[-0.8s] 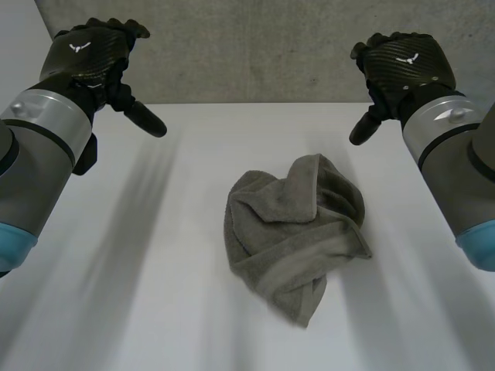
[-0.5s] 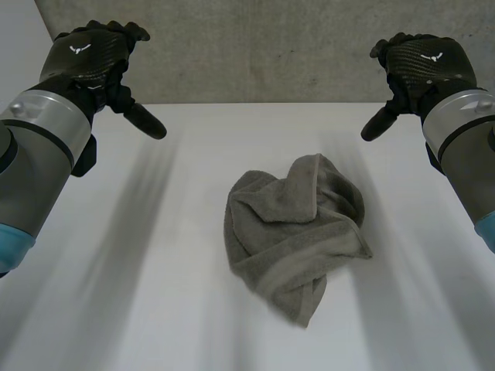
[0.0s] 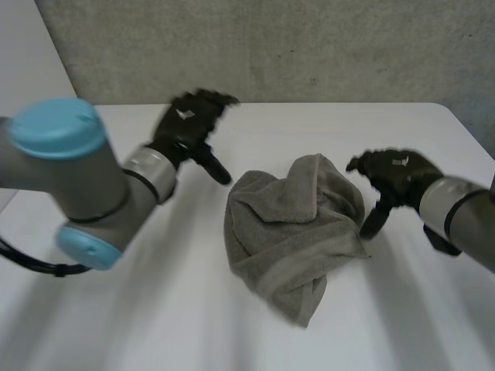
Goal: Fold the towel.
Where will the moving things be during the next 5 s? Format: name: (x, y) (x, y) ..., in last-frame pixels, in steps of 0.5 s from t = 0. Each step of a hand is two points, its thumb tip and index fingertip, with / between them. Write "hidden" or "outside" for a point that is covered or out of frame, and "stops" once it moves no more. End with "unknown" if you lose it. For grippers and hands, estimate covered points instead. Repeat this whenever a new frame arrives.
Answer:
gray towel: (292, 233) (279, 238) (266, 244) (257, 198) (250, 118) (244, 38) (230, 74) (212, 188) (214, 191) (216, 195) (215, 197)
left robot hand: (227, 182)/(237, 101) (221, 239)/(225, 160) (214, 296)/(213, 218) outside outside outside outside (113, 207)/(120, 172) (111, 224)/(114, 185) (108, 240)/(108, 198) (122, 266)/(123, 213)
right robot hand: (364, 237)/(348, 169) (355, 226)/(336, 181) (346, 215)/(324, 192) outside outside outside outside (339, 220)/(325, 202) (359, 213)/(350, 193) (380, 206)/(375, 184) (387, 205)/(383, 182)

